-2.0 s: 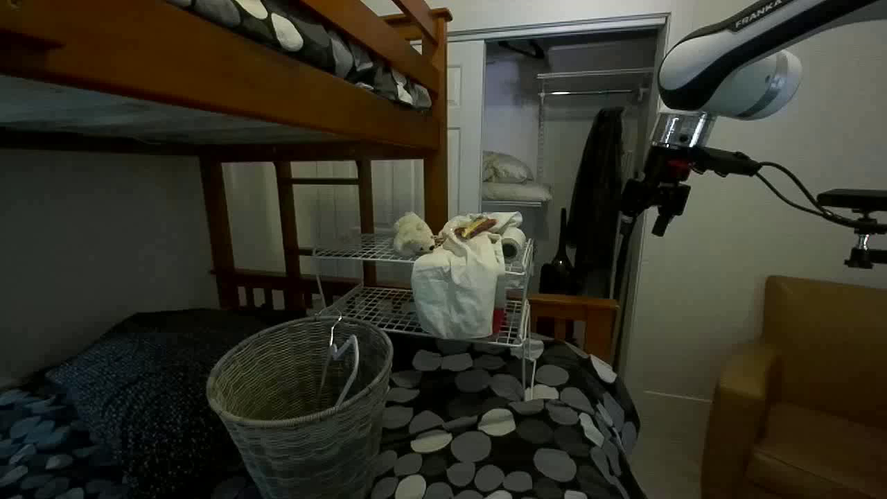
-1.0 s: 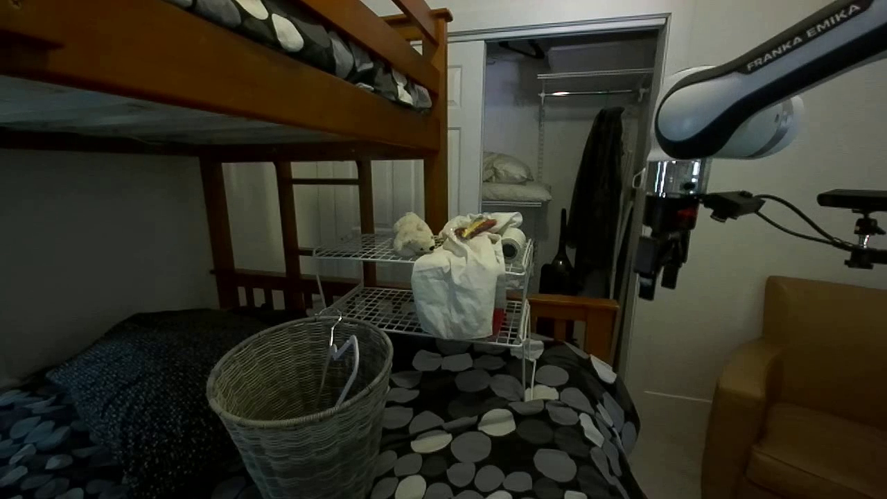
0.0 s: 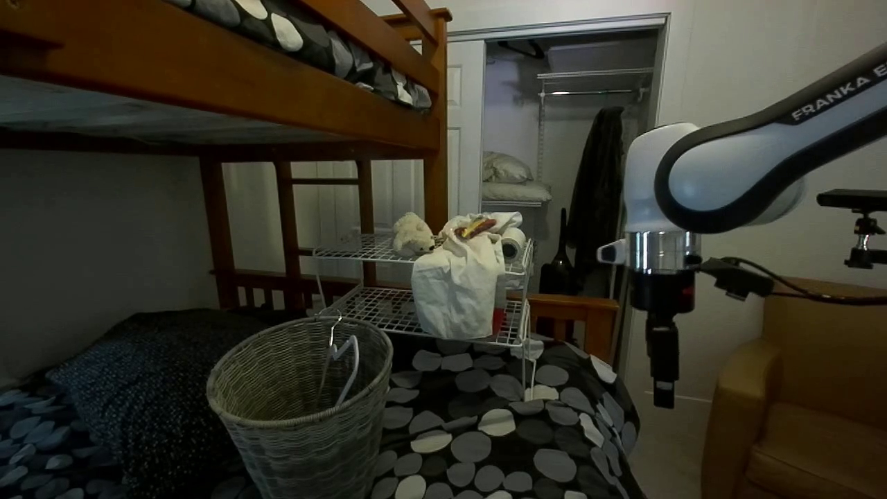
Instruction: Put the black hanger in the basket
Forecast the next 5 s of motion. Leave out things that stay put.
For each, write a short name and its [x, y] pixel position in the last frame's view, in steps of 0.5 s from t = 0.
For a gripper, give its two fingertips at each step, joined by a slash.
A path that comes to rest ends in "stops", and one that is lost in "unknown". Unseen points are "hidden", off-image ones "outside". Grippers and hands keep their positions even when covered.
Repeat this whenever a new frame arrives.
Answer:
gripper: [658, 377]/[664, 405] [623, 477]/outside [572, 484]/outside outside outside outside outside outside outside outside outside

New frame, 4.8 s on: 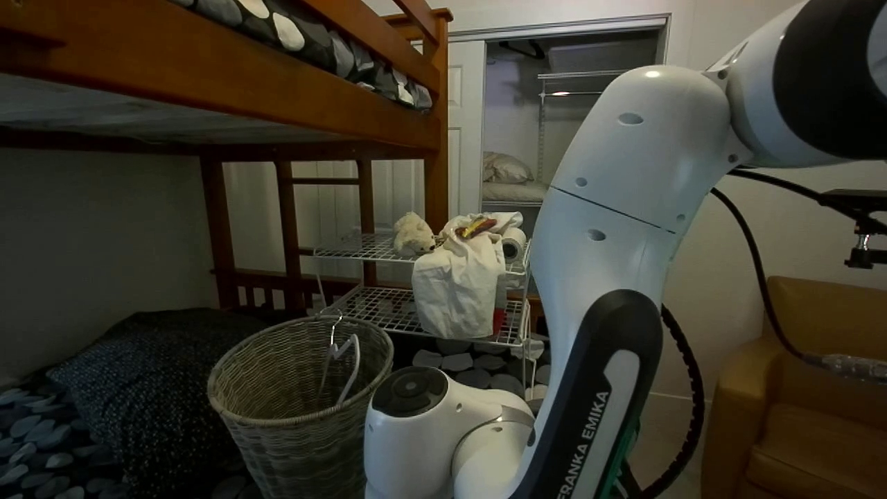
black hanger: hidden hidden [205, 469] [247, 401] [288, 333] [360, 260] [411, 220] [456, 181] [473, 141] [439, 153] [413, 171]
gripper: outside outside outside [329, 457]/[323, 457] [330, 349]/[325, 345] [391, 296]/[387, 292] [426, 259]/[424, 255] [464, 227]/[463, 222] [486, 165]/[485, 161] [434, 222]/[432, 218] [433, 200]/[429, 198]

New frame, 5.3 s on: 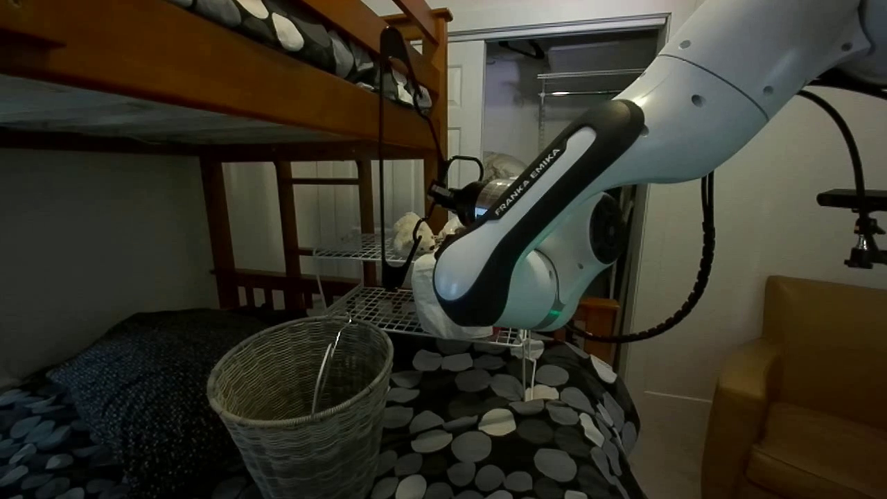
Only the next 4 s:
black hanger: [414, 164] [397, 174] [368, 194] [356, 215] [368, 265] [381, 315] [372, 352] [345, 377] [328, 392]
gripper: [432, 198]/[428, 196] [416, 208]/[412, 207] [388, 220]/[385, 218] [386, 231]/[375, 229] [393, 253]/[359, 253] [416, 263]/[381, 282] [457, 277]/[434, 311] [497, 288]/[485, 326] [498, 290]/[496, 330]

